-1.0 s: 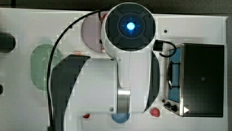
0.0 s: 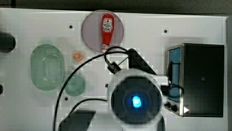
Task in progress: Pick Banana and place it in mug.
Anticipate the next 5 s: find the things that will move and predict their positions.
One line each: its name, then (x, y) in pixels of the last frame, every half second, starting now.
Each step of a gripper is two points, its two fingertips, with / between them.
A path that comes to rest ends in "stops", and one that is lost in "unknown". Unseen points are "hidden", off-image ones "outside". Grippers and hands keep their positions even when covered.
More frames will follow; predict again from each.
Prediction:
yellow peeled toy banana: hidden hidden hidden (119, 78) (119, 78) (120, 78) (122, 80) (117, 84) (96, 92) (74, 99) (57, 96)
gripper: (133, 90)/(117, 71) (127, 95)/(115, 83) (131, 82)/(115, 75) (133, 84)/(119, 79) (129, 81)/(117, 77) (125, 77)/(119, 75) (128, 81)/(121, 79) (129, 82)/(120, 79) (110, 86)/(101, 84) (73, 98)/(66, 95) (57, 95)/(50, 91)

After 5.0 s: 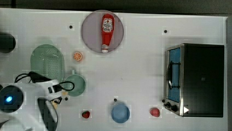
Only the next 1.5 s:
yellow peeled toy banana: (55, 96) (74, 88) (75, 86) hidden
gripper: (57, 95)/(50, 92) (75, 95)/(64, 88) (72, 88)/(56, 78) (79, 88)/(62, 75)

